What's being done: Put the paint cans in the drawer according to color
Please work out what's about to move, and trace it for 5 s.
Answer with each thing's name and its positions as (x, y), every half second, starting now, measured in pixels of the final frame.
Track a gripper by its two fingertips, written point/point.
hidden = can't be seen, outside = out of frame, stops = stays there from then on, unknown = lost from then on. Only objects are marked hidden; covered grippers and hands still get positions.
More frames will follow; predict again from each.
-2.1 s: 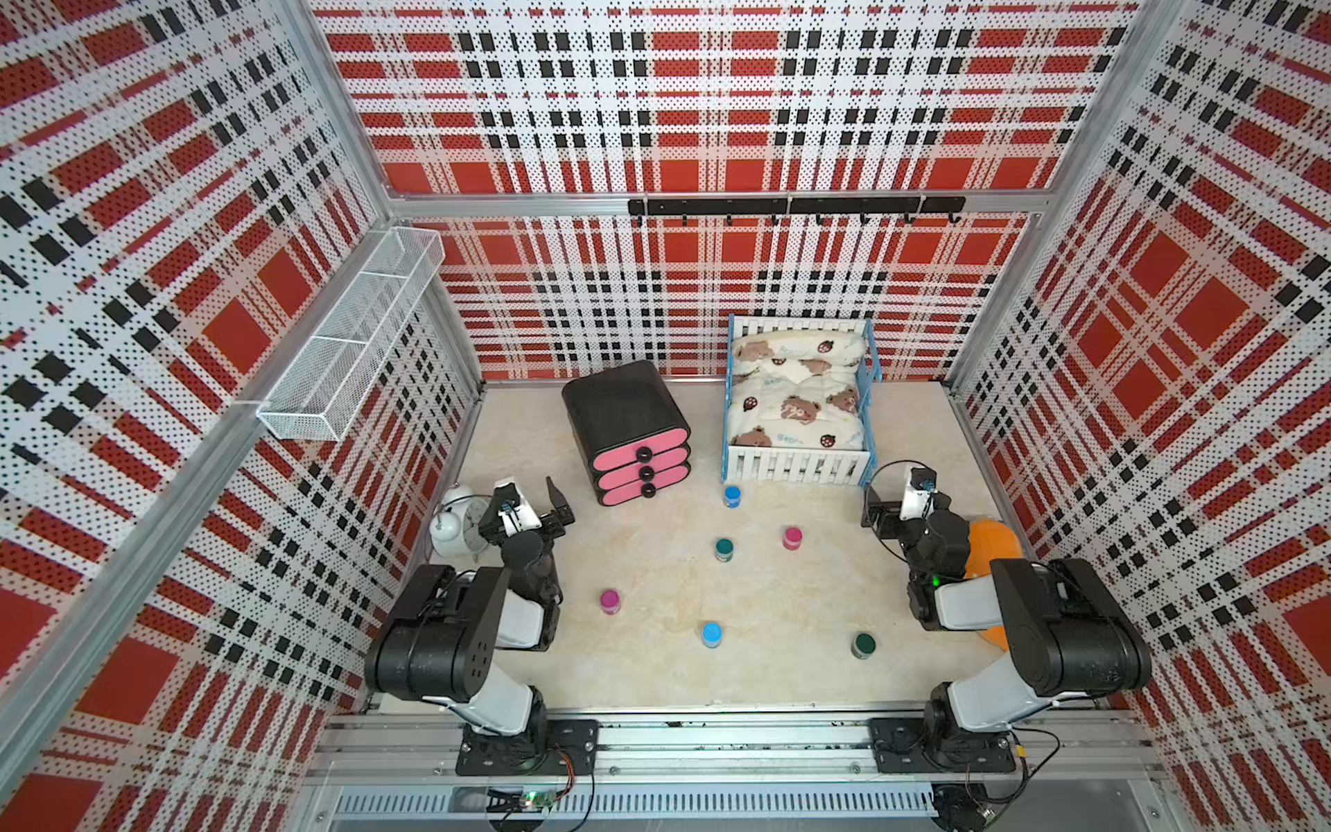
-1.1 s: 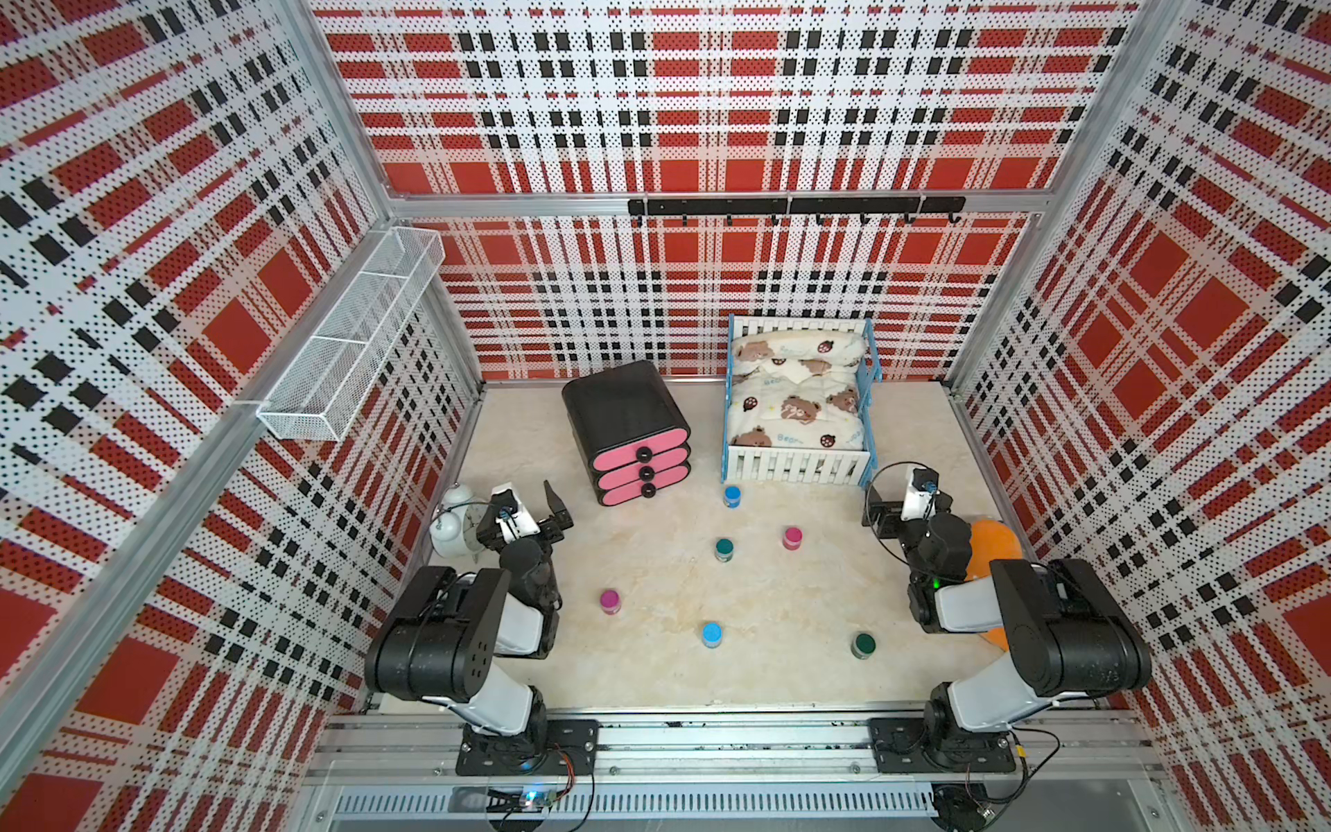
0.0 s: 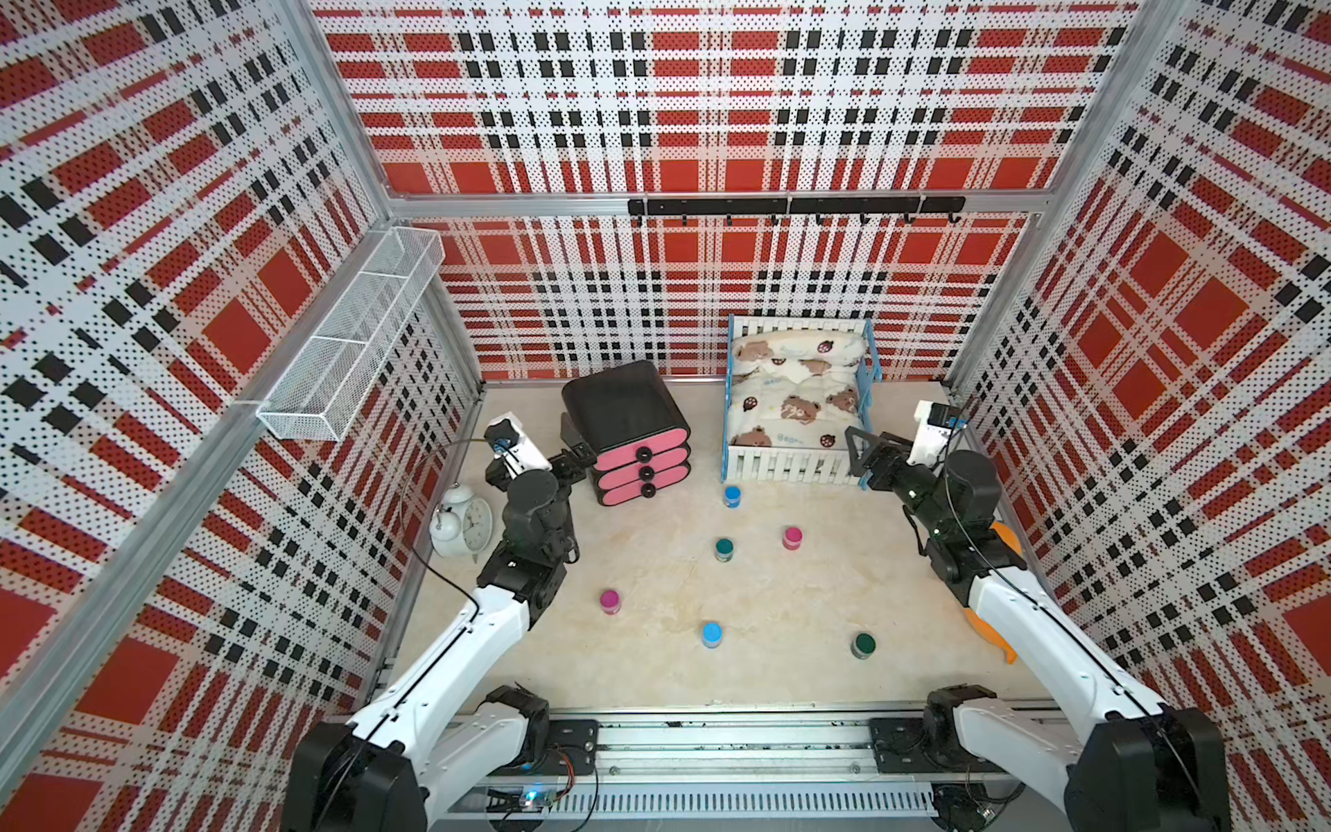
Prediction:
robot's left gripper: (512, 442)/(567, 417) (541, 413)/(597, 397) (544, 386)/(596, 373) (541, 362)/(589, 355) (556, 349)/(600, 348) (567, 350)/(608, 351) (580, 360)/(614, 362) stops
robot's right gripper: (846, 431)/(880, 437) (739, 477)/(772, 462) (662, 493)/(691, 474) (631, 485)/(660, 469) (633, 468)/(657, 458) (634, 465)/(654, 456) (635, 465)/(652, 458) (636, 462)/(653, 454) stops

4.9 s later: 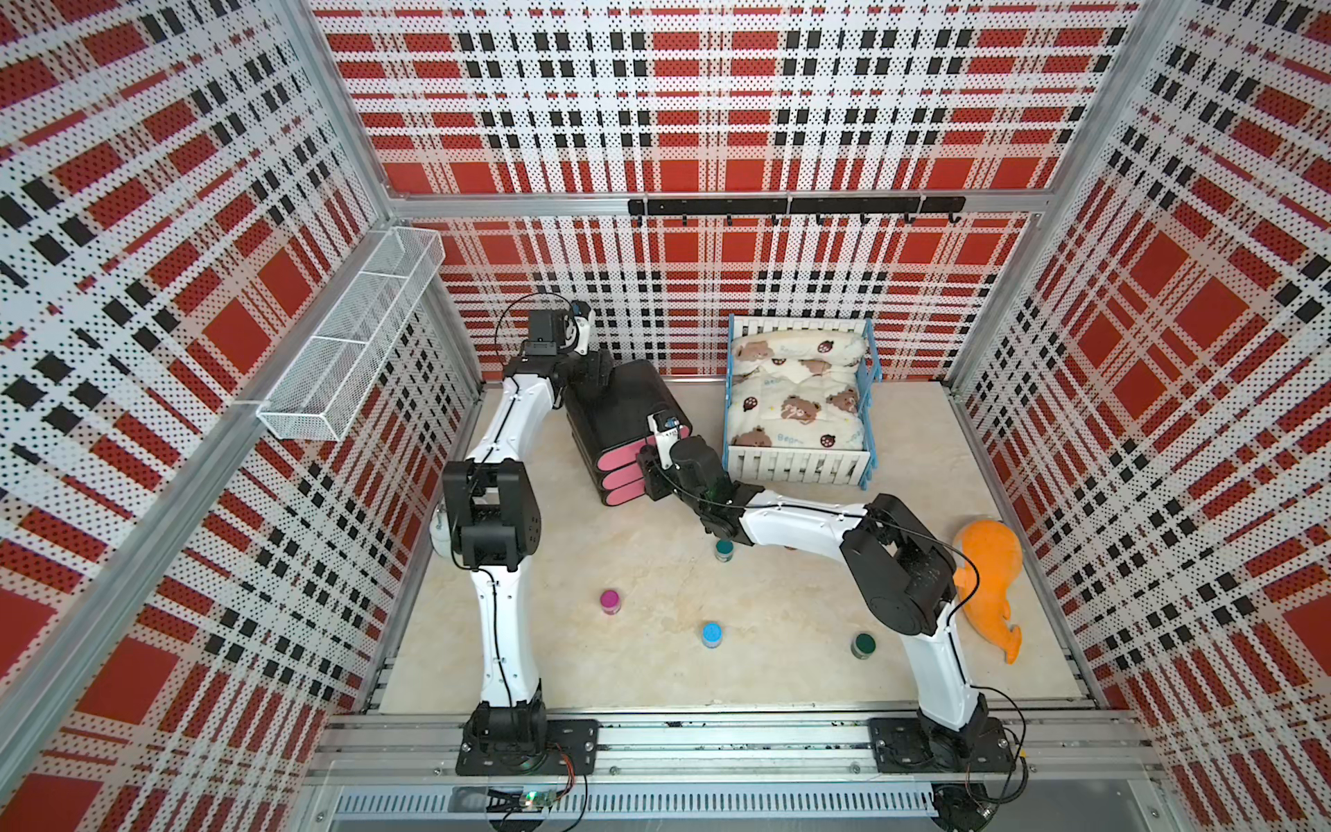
pink drawer with black knob: (628, 418) (630, 418) (639, 433) (651, 450) (658, 462) (666, 472) stops
robot's left gripper: (585, 359)/(614, 364) (584, 359)/(613, 364) (584, 360)/(613, 364) (583, 360)/(612, 364) (583, 361)/(612, 365) (582, 362)/(611, 366) (578, 364)/(612, 369) (581, 351)/(620, 357) (666, 405)/(706, 414) (667, 501)/(708, 508) (643, 515)/(684, 517)
robot's right gripper: (639, 455)/(659, 447) (643, 455)/(658, 448) (654, 470)/(669, 463) (667, 491)/(682, 483) (674, 501)/(688, 492) (682, 514)/(699, 503) (685, 518)/(715, 500) (716, 502)/(746, 486) (784, 458)/(818, 456) (791, 497)/(826, 497) (783, 528)/(817, 527)

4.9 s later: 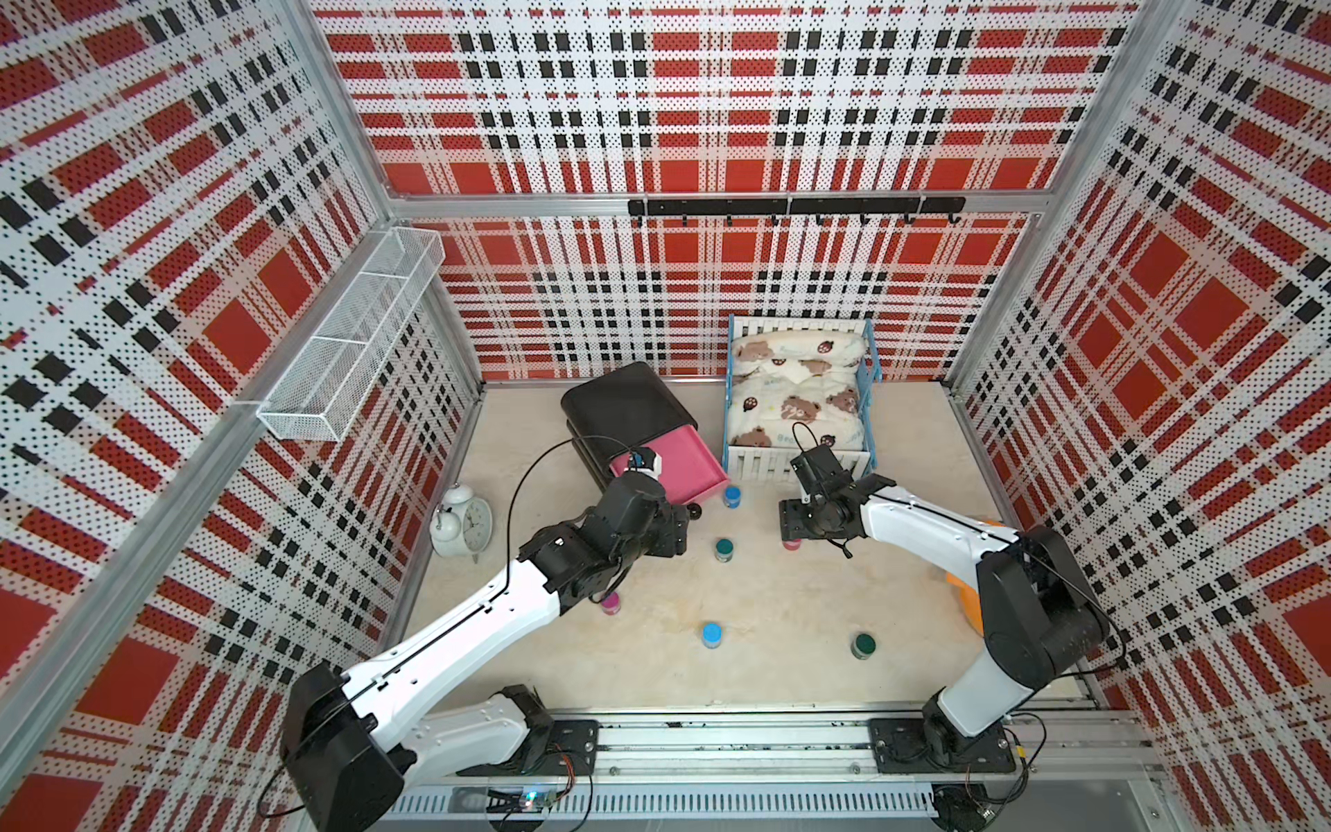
magenta paint can: (792, 537) hidden hidden hidden hidden hidden hidden (697, 485) stops
robot's left gripper: (646, 513)/(687, 516) (634, 516)/(676, 518) (621, 515)/(664, 516) (604, 518)/(647, 517) (594, 537)/(635, 531) (597, 555)/(635, 545) (585, 578)/(619, 563) (577, 589)/(610, 572) (584, 587)/(616, 570) (587, 598)/(616, 583) (592, 605)/(616, 593)
robot's right gripper: (784, 525)/(819, 524) (783, 537)/(811, 536) (784, 531)/(802, 531) (773, 469)/(792, 468) (715, 436)/(734, 431) (681, 452)/(698, 448) (678, 460)/(696, 455) (671, 454)/(696, 447) (672, 429)/(703, 420) (726, 410)/(756, 404) (742, 417)/(773, 413)

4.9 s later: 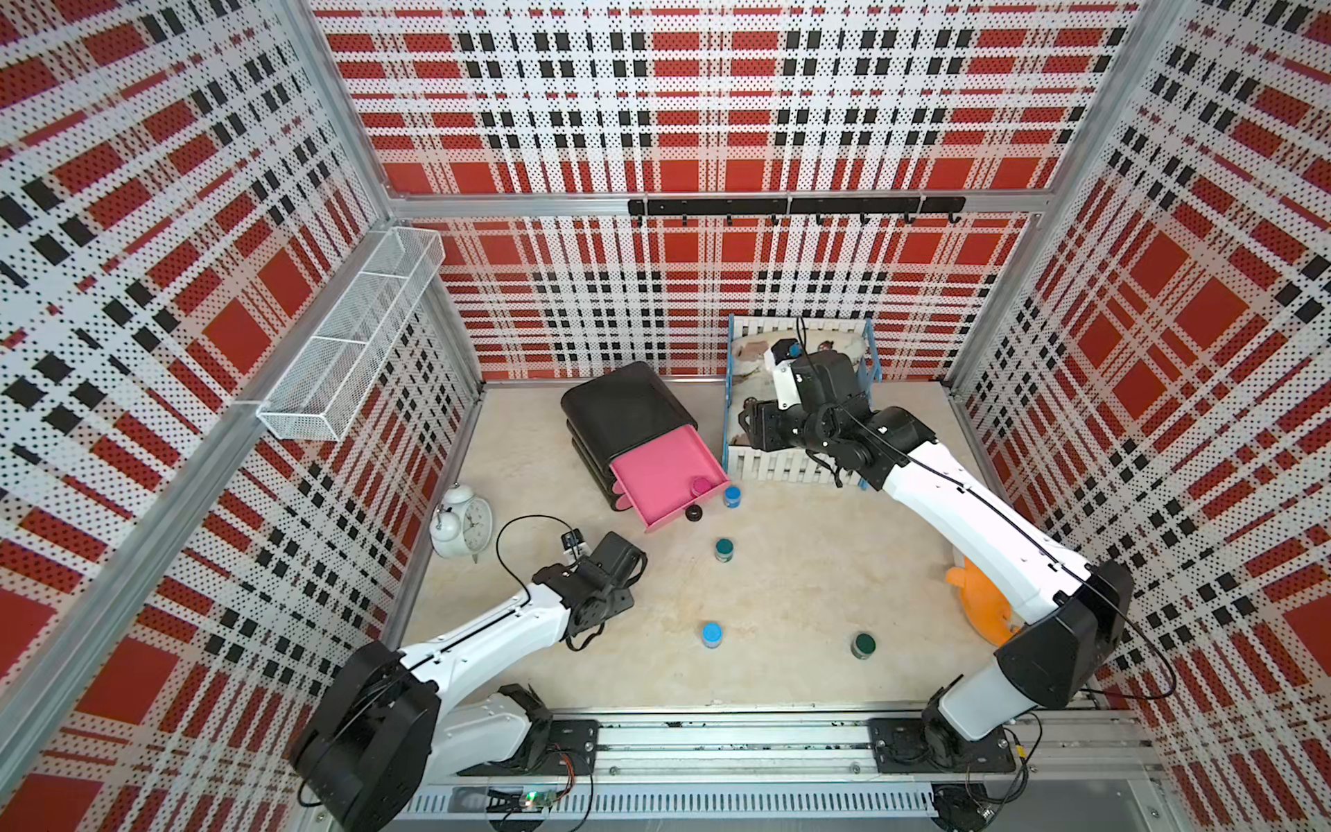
robot's left gripper: (590, 605)/(616, 591) (596, 603)/(614, 594) (586, 534)/(605, 523) (618, 468)/(638, 461) (644, 472)/(663, 470) (654, 478)/(673, 477) (652, 484)/(677, 483) (633, 448)/(667, 443) (567, 393)/(622, 383) (542, 353)/(596, 346) (548, 357)/(595, 354)
robot's right gripper: (741, 418)/(771, 413) (745, 419)/(775, 415) (776, 418)/(803, 418) (779, 439)/(804, 441) (778, 443)/(802, 446) (780, 447)/(804, 449) (784, 450)/(808, 453) (785, 463)/(817, 465) (751, 497)/(785, 491) (723, 538)/(754, 528) (695, 551)/(722, 541)

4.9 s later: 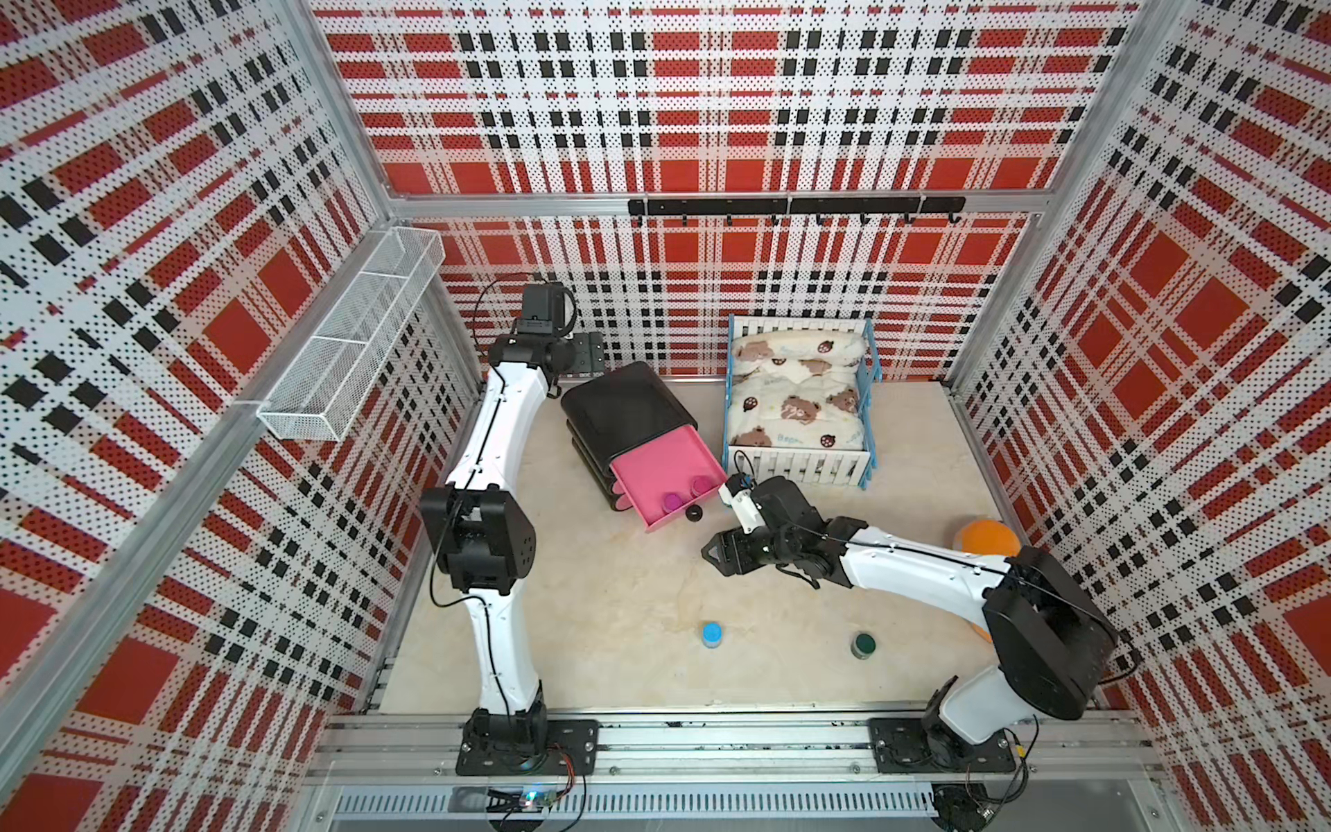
pink drawer with black knob: (670, 474) (670, 474) (670, 474) (670, 474) (669, 474) (664, 469) (654, 455) (643, 438) (635, 426) (631, 420) (628, 416)
magenta paint can: (670, 501) (670, 501) (670, 501) (670, 501) (670, 501) (666, 495) (656, 479) (649, 470) hidden hidden hidden
robot's left gripper: (547, 355)/(596, 351) (553, 362)/(598, 361) (555, 361)/(602, 360) (559, 370)/(604, 369) stops
robot's right gripper: (702, 555)/(729, 545) (683, 537)/(710, 526) (677, 530)/(712, 516) (673, 524)/(702, 511) (681, 521)/(696, 514) (683, 515)/(697, 509) (675, 491)/(690, 485) (661, 478)/(675, 472) (649, 462)/(664, 457) (643, 457)/(659, 450) (639, 462)/(680, 443)

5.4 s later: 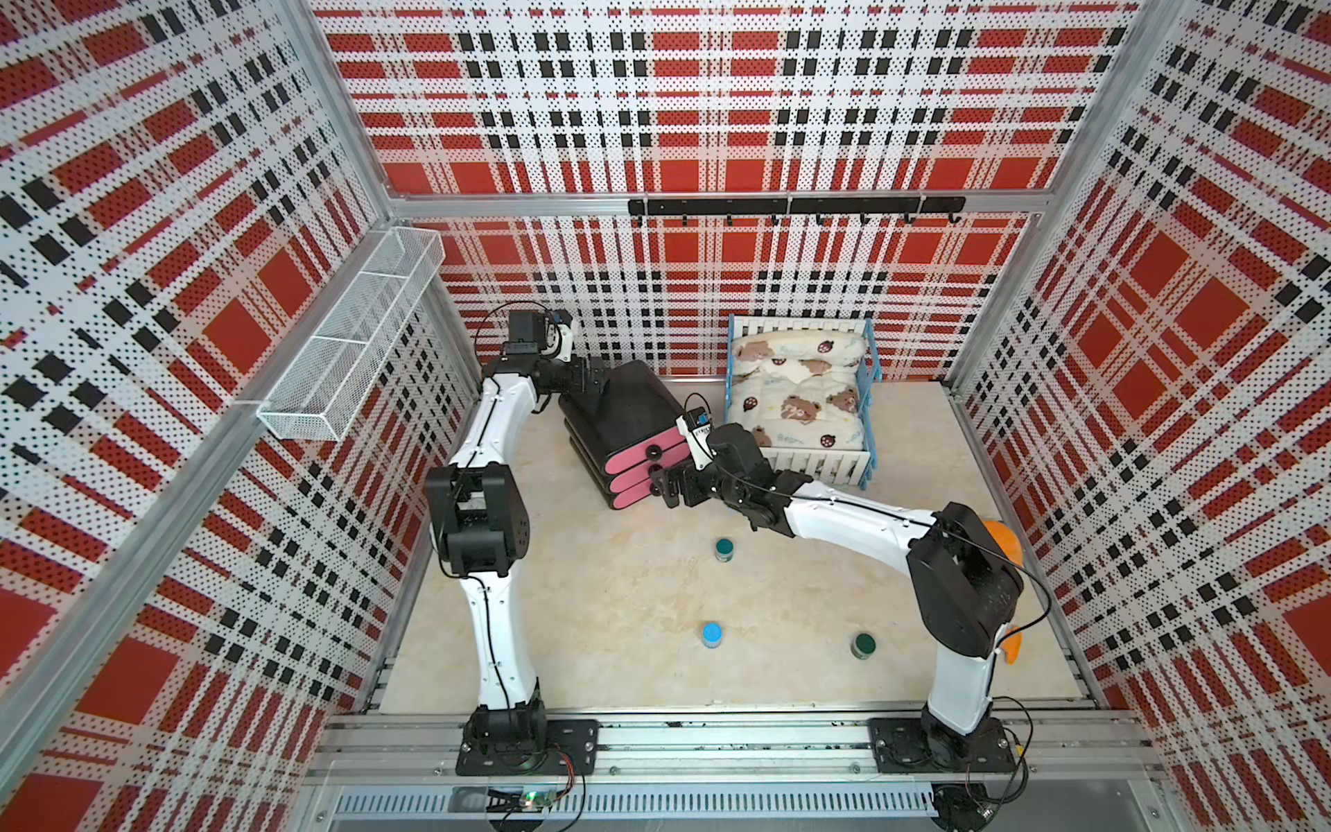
pink drawer with black knob: (630, 437) (630, 437) (630, 437) (630, 437) (630, 437) (641, 449) (650, 462) (660, 474) (670, 487) stops
robot's right gripper: (651, 478)/(692, 461) (645, 491)/(683, 475) (636, 476)/(671, 461) (642, 477)/(666, 467) (646, 475)/(659, 469) (656, 484)/(669, 477) (674, 508)/(688, 500) (684, 521)/(697, 512) (687, 530)/(706, 518) (695, 513)/(730, 491) (737, 477)/(782, 471)

